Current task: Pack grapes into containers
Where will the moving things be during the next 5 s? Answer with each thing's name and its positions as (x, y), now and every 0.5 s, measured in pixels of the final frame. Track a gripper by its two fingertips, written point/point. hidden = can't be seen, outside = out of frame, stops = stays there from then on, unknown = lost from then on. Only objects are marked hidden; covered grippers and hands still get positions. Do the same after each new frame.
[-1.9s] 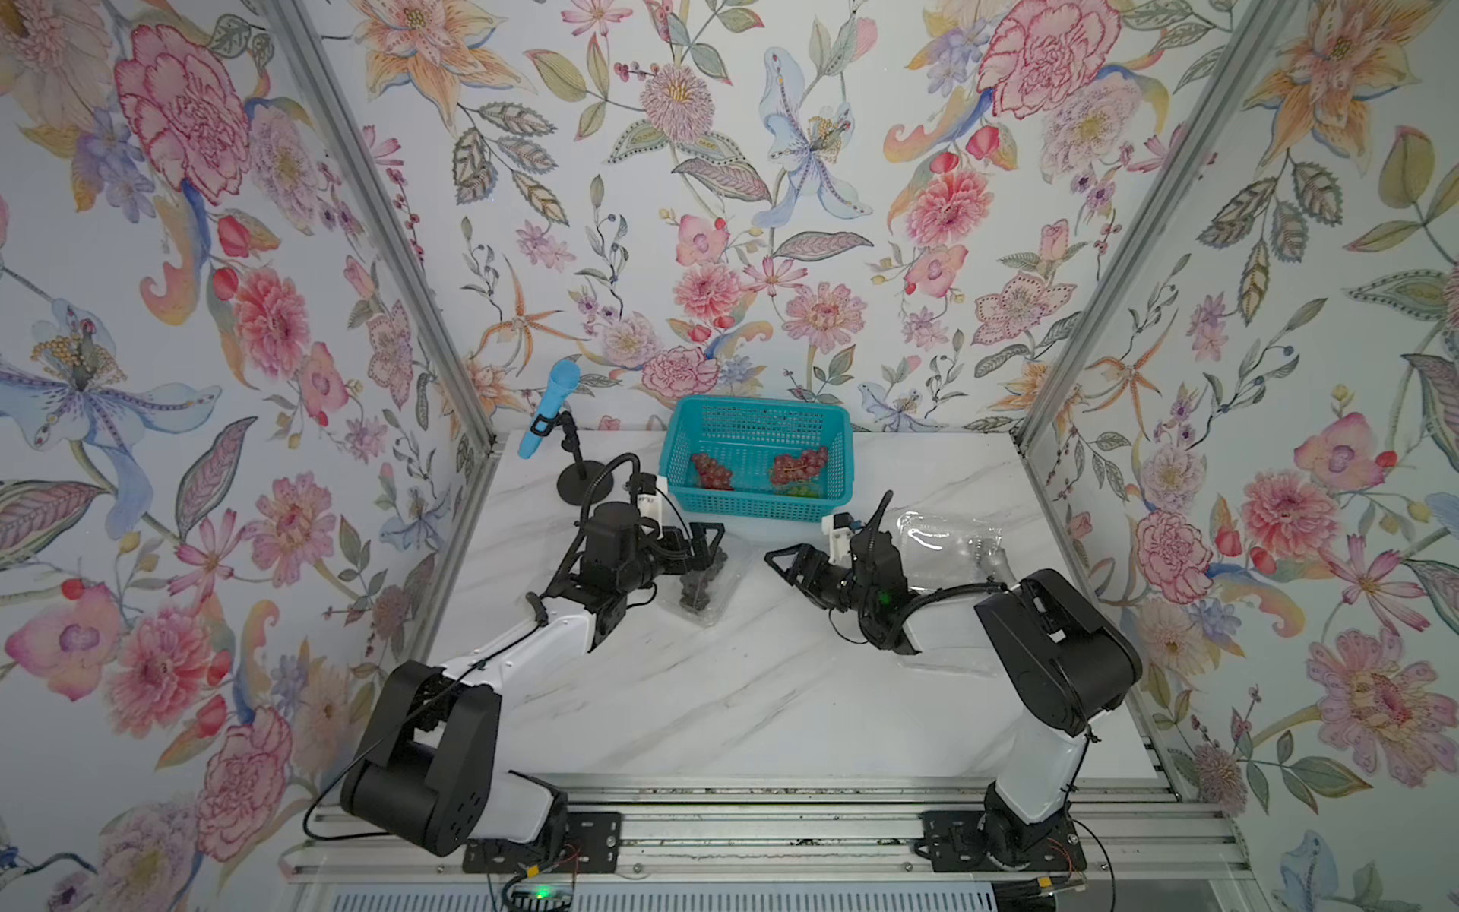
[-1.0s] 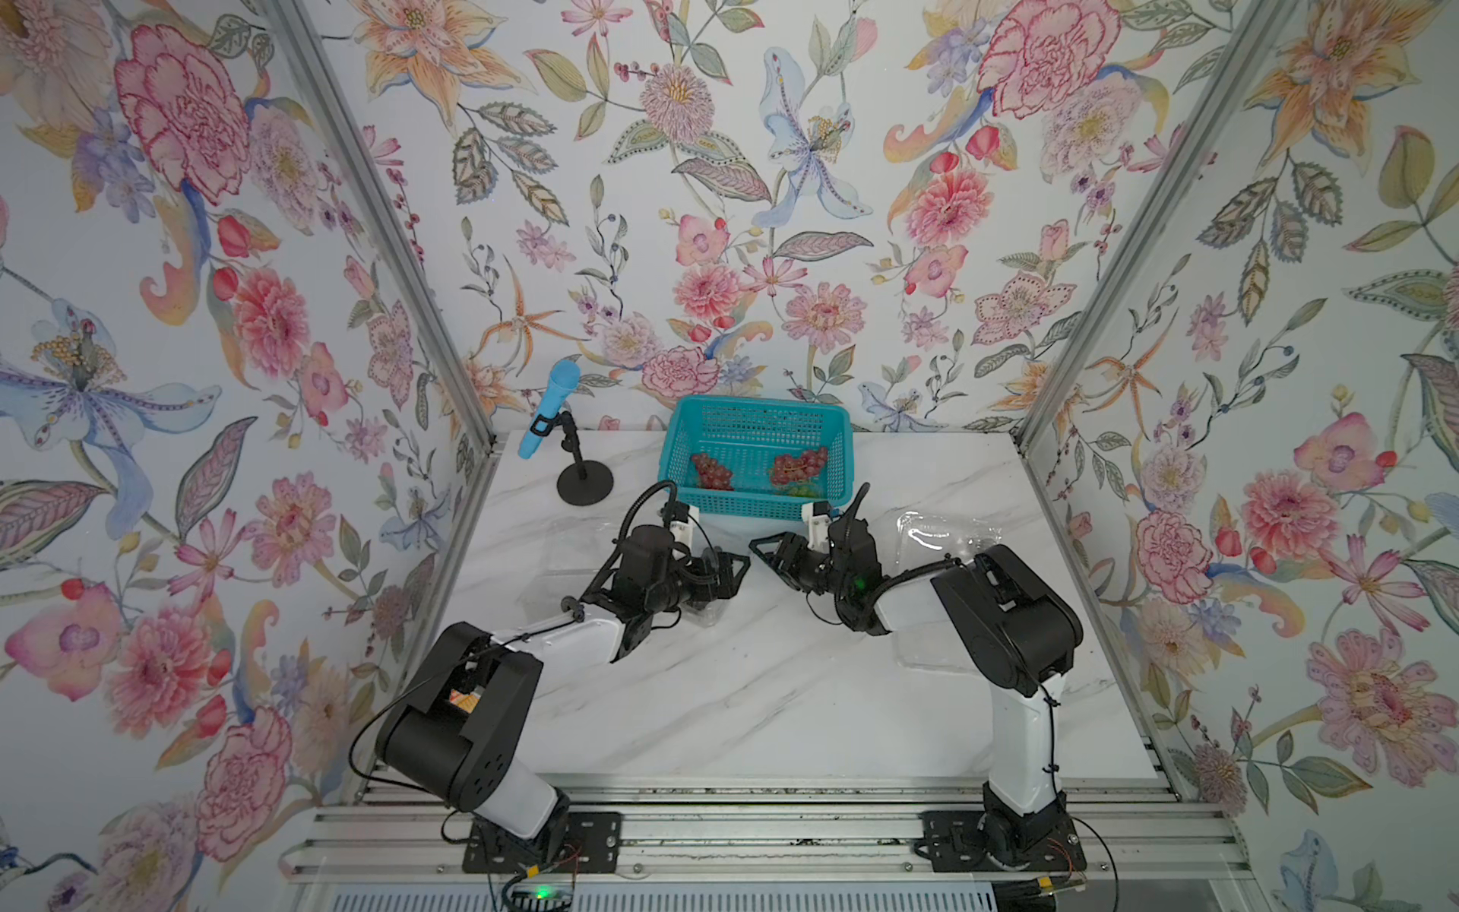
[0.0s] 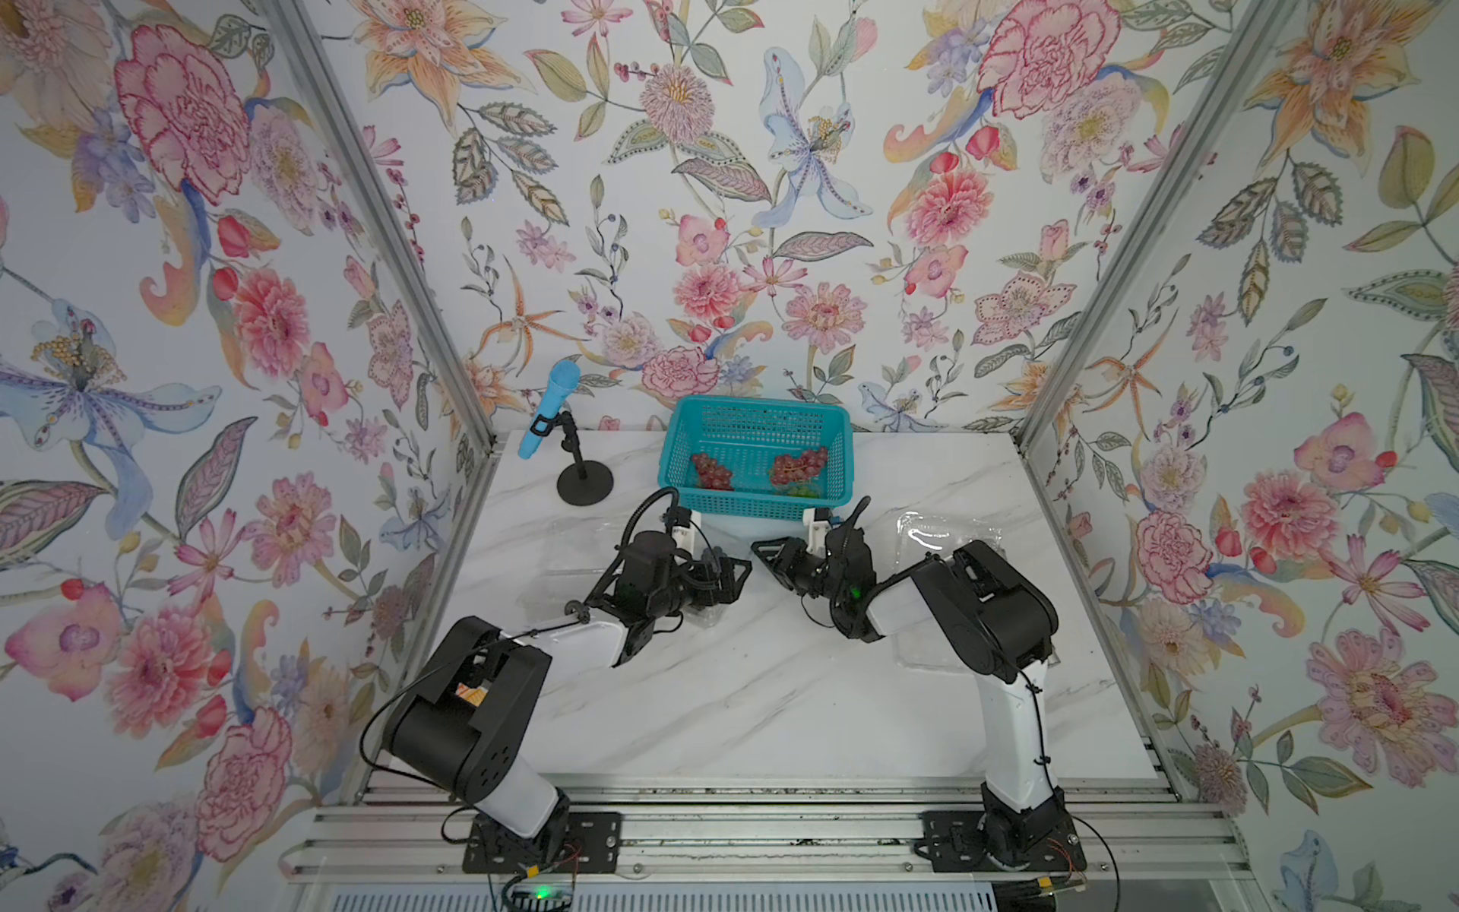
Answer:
robot's left gripper: (708, 567)/(751, 567) (707, 567)/(751, 567) (706, 567)/(750, 567) (703, 568)/(747, 569) (702, 569)/(747, 571) (703, 546)/(750, 553) (671, 529)/(722, 532) (640, 541)/(691, 538) (608, 553)/(659, 544) (632, 547)/(681, 542) (677, 547)/(725, 551)
robot's right gripper: (752, 546)/(759, 554) (749, 546)/(753, 551) (747, 546)/(749, 548) (748, 549)/(749, 550) (750, 552)/(752, 553) (766, 541)/(778, 550) (752, 558)/(785, 565) (690, 589)/(721, 590) (719, 567)/(752, 575) (864, 505)/(904, 521) (875, 546)/(918, 565)

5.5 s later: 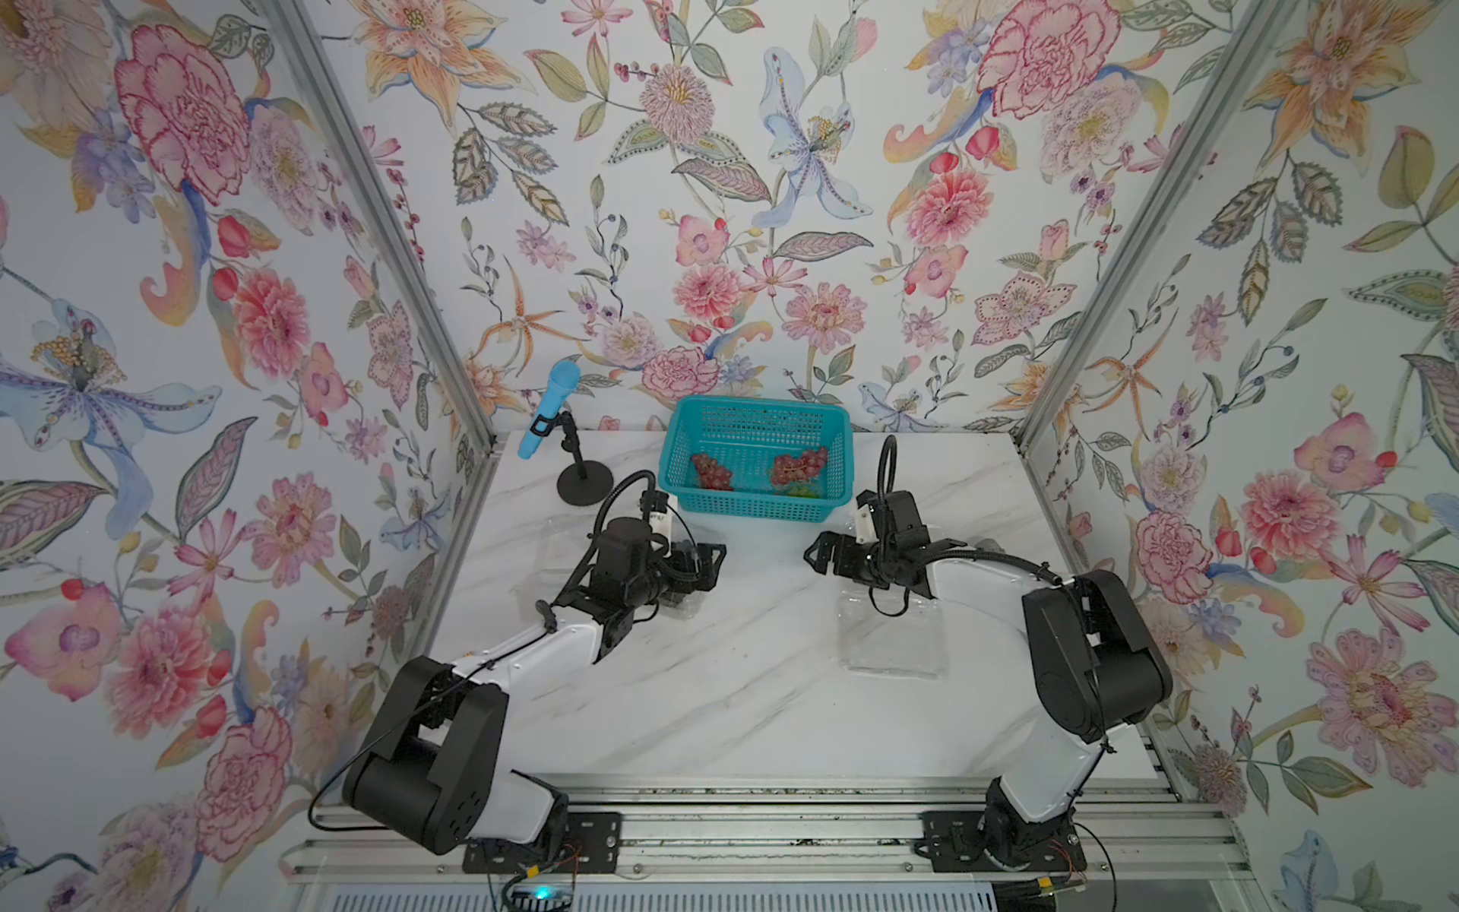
clear plastic clamshell: (891, 593) (886, 593) (884, 593) (883, 599) (870, 613) (824, 614) (801, 605) stops
robot's left gripper: (677, 546)/(725, 550) (677, 543)/(725, 549) (677, 543)/(725, 549) (677, 543)/(725, 550) (678, 547)/(726, 553) (678, 547)/(727, 553) (679, 544)/(727, 550) (678, 543)/(727, 550) (680, 522)/(729, 528) (687, 495)/(738, 497) (695, 499)/(744, 501)
robot's right gripper: (807, 555)/(850, 567) (853, 512)/(906, 514) (868, 539)/(918, 511) (872, 546)/(908, 512) (856, 548)/(875, 530) (842, 560)/(852, 553) (861, 550)/(872, 546) (863, 549)/(879, 546) (849, 564)/(880, 563) (832, 494)/(884, 493) (824, 471)/(871, 476)

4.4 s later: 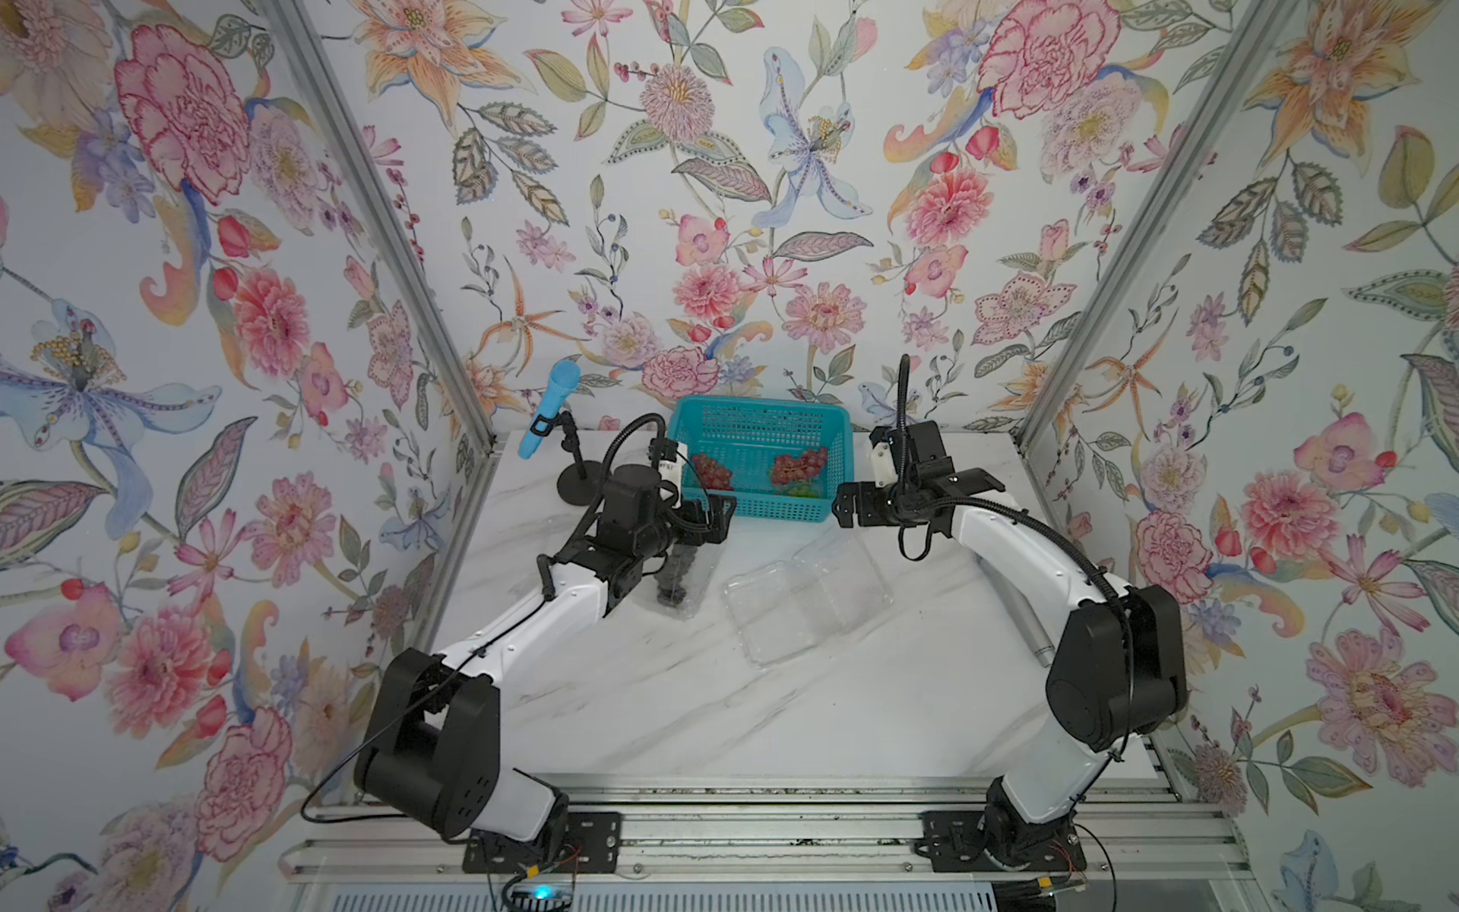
teal plastic basket: (757, 456) (757, 456) (765, 458) (811, 468) (864, 481) stops
red grape bunch: (711, 472) (711, 472) (719, 474) (760, 484) (809, 497) (809, 497) (809, 497) (813, 498) (835, 495) (848, 494) (848, 496)
red grape bunch: (798, 467) (798, 467) (806, 469) (849, 478) (898, 492) stops
green grape bunch: (800, 488) (800, 488) (808, 490) (854, 501) (905, 518) stops
robot's left gripper: (685, 499)/(736, 502) (695, 497)/(744, 499) (694, 508)/(743, 511) (696, 509)/(744, 512) (703, 507)/(750, 510) (729, 499)/(775, 504) (752, 496)/(797, 500) (752, 496)/(797, 501) (752, 496)/(797, 501) (751, 495)/(796, 502) (743, 505)/(789, 514)
robot's right gripper: (834, 508)/(886, 506) (822, 474)/(871, 477) (845, 472)/(872, 476) (900, 495)/(924, 501) (950, 505)/(985, 516) (880, 472)/(934, 476) (823, 488)/(867, 488) (801, 504)/(838, 502) (841, 481)/(875, 481) (816, 475)/(851, 471) (805, 484)/(833, 480)

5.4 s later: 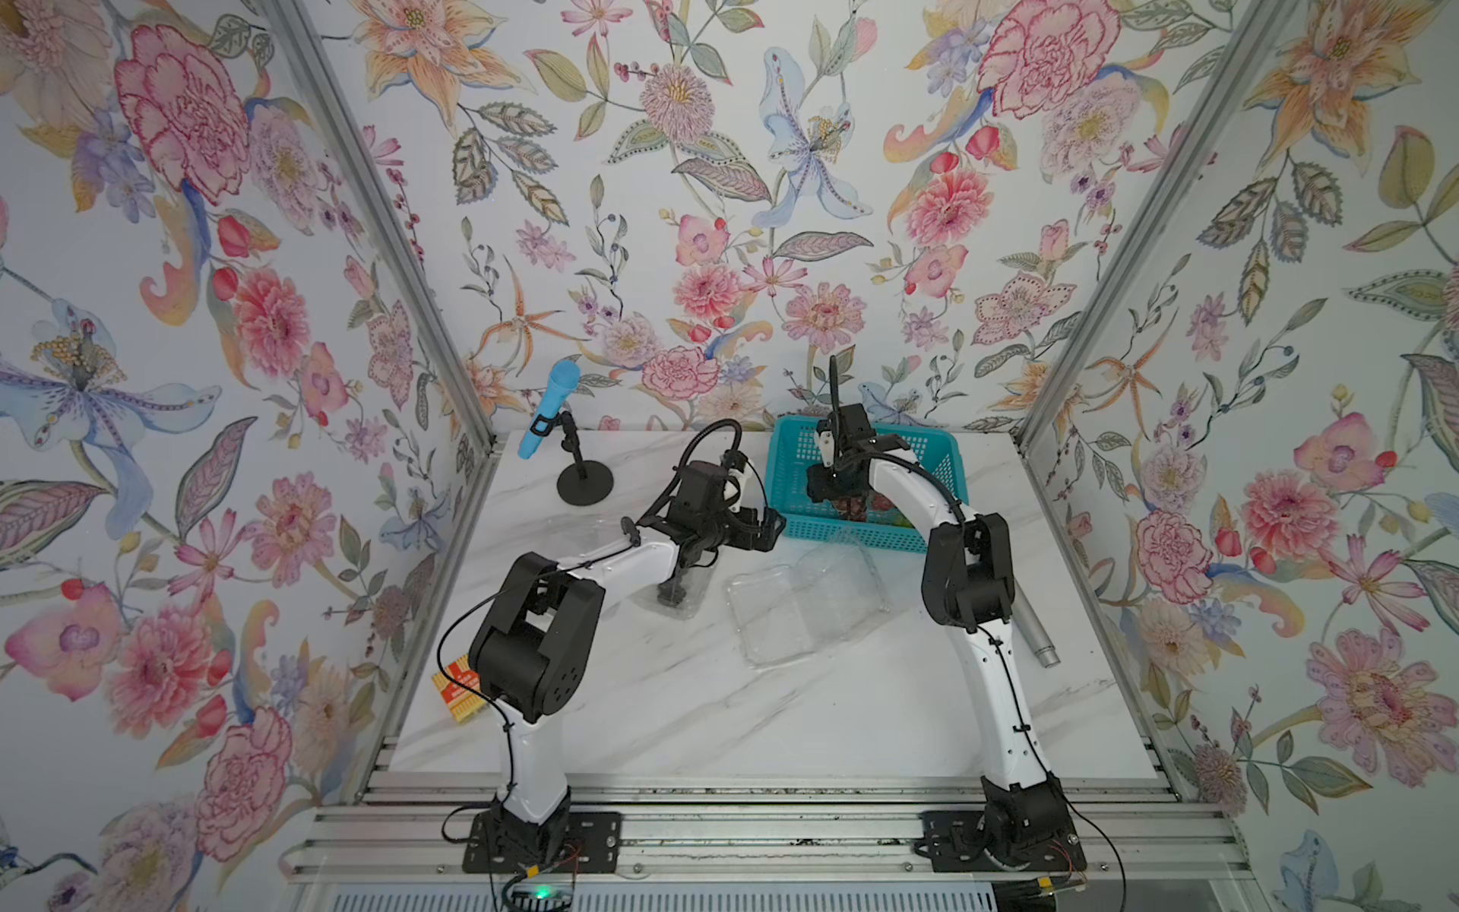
red grape bunch: (848, 497) (848, 497) (849, 498) (850, 499) (850, 495) (852, 491) (853, 481) (809, 486) (839, 549) (855, 604) (862, 604)
robot's left gripper: (740, 514)/(785, 523) (737, 522)/(782, 532) (735, 524)/(780, 534) (735, 523)/(780, 534) (735, 523)/(780, 534) (737, 515)/(782, 527) (735, 498)/(782, 511) (722, 512)/(770, 527) (709, 535)/(758, 551) (729, 548)/(779, 567) (729, 560)/(779, 580)
robot's right gripper: (809, 492)/(834, 488) (816, 493)/(834, 490) (818, 499)/(824, 497) (817, 501)/(818, 500) (835, 478)/(836, 478) (840, 474)/(841, 474) (850, 412)/(852, 412) (818, 427)/(819, 427) (836, 524)/(838, 523) (875, 578)/(876, 578) (876, 574)/(881, 574)

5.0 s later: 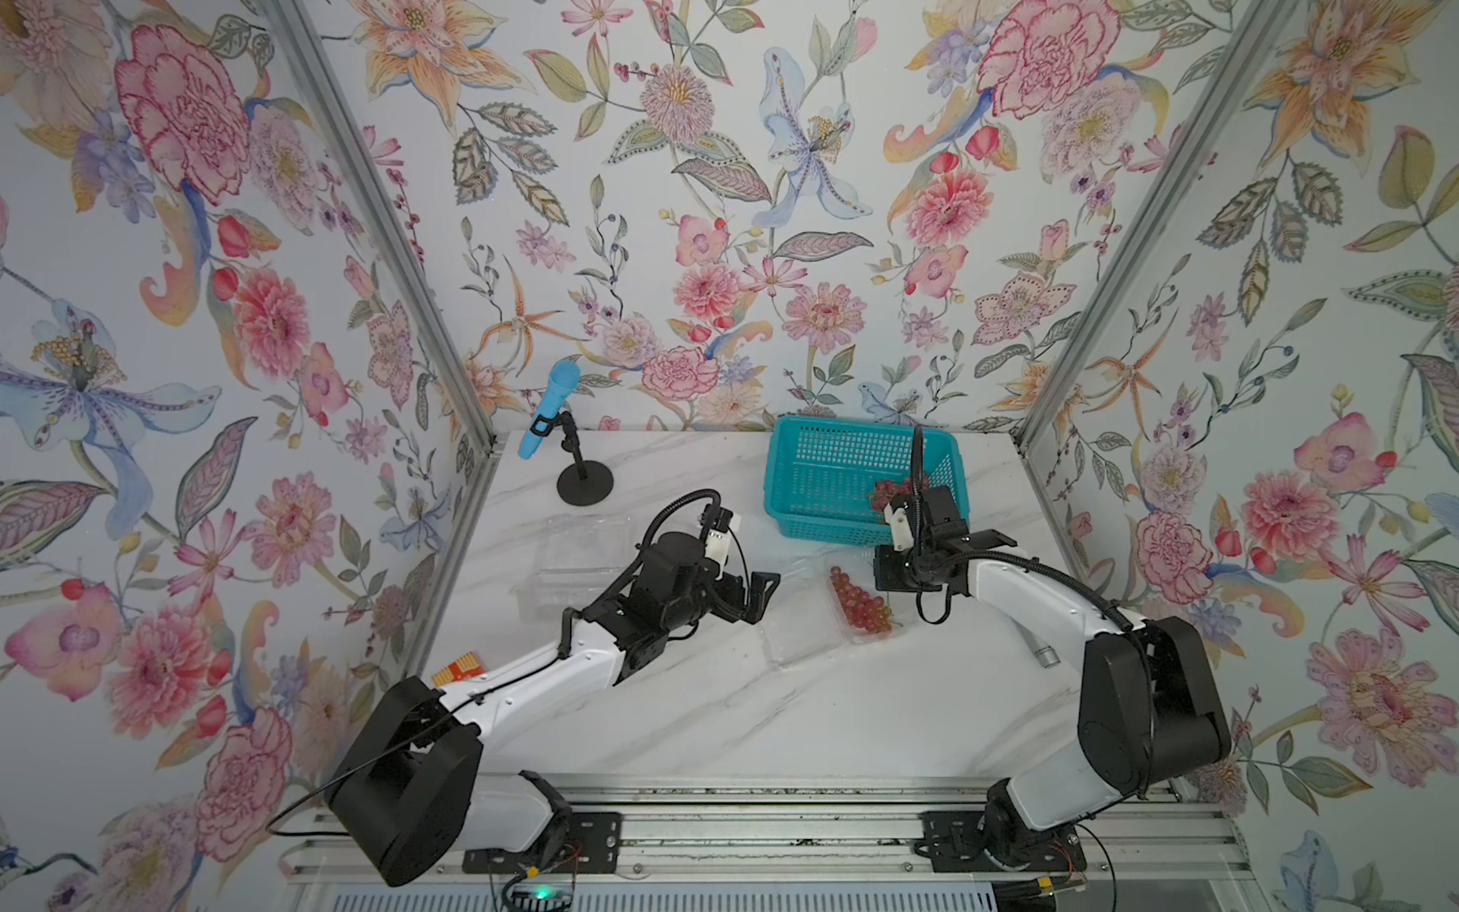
red grape bunch: (898, 492) (898, 492) (898, 492) (896, 492) (879, 486) (850, 477) stops
green grape bunch: hidden hidden (905, 518) (904, 517) (902, 516) (900, 517) (899, 517) (899, 516) (892, 514) (882, 512) (875, 511)
robot's left gripper: (729, 560)/(779, 580) (729, 561)/(779, 580) (756, 518)/(807, 539) (763, 501)/(812, 520) stops
robot's right gripper: (876, 574)/(881, 574) (863, 568)/(900, 570) (893, 481)/(947, 492) (871, 476)/(919, 487) (845, 496)/(891, 499) (835, 474)/(880, 479) (852, 483)/(896, 489) (862, 500)/(907, 505) (875, 512)/(922, 516) (844, 504)/(886, 508) (847, 493)/(883, 493)

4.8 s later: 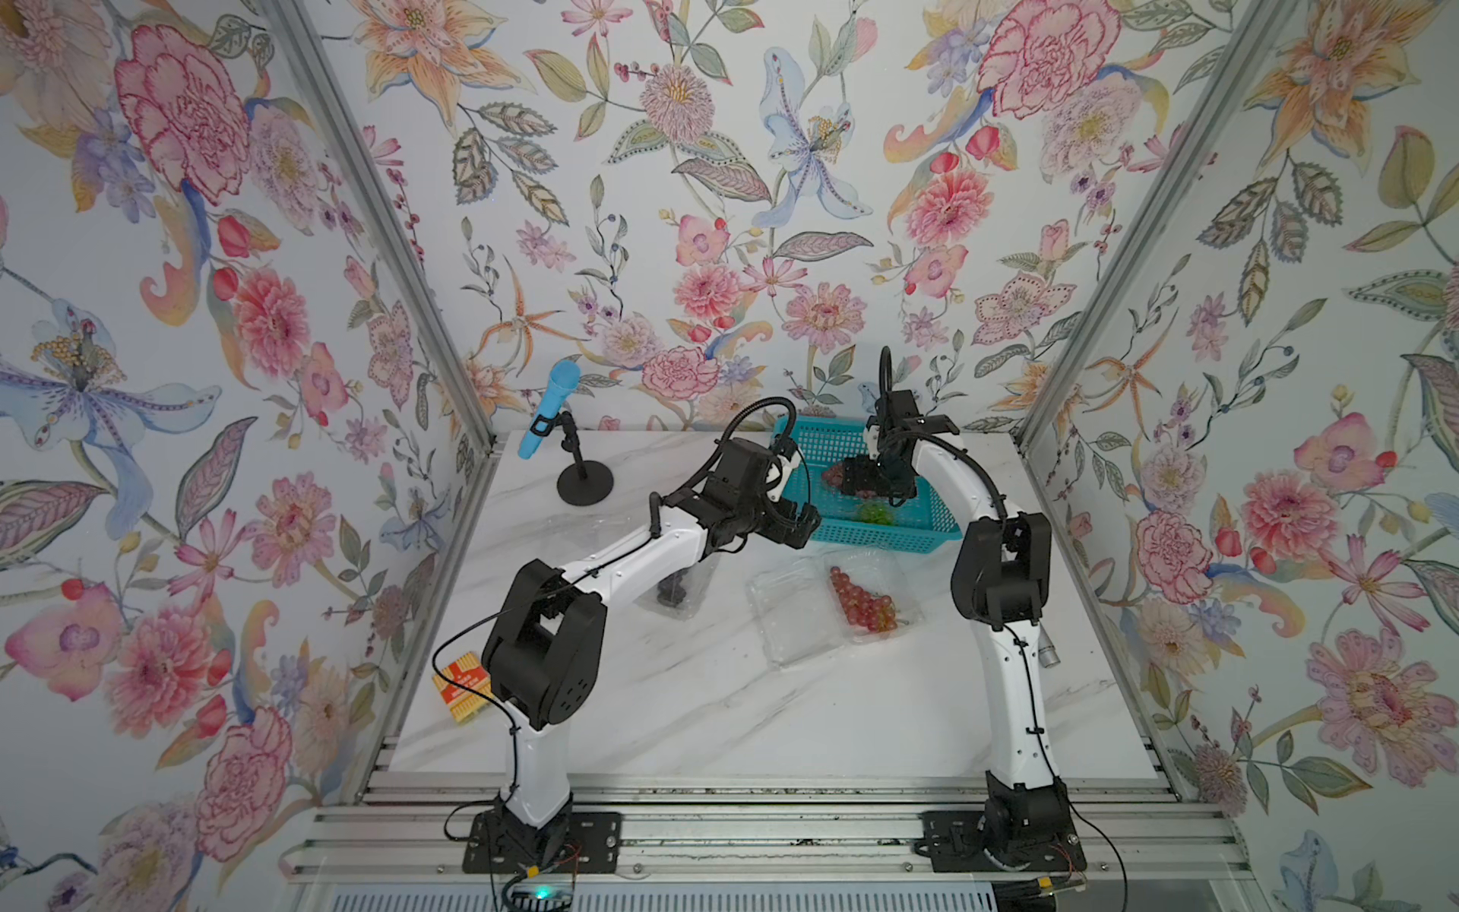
green grape bunch: (875, 511) (873, 511) (877, 511) (895, 513) (906, 514) (908, 515) (892, 515) (878, 513) (863, 511) (881, 511) (903, 508)
robot's right gripper: (843, 490)/(883, 492) (834, 501)/(865, 496) (847, 505)/(874, 500) (878, 514)/(894, 513) (912, 481)/(928, 483) (892, 519)/(927, 524) (852, 505)/(887, 515) (826, 474)/(856, 486) (841, 503)/(876, 504) (863, 506)/(893, 503) (905, 479)/(923, 478)

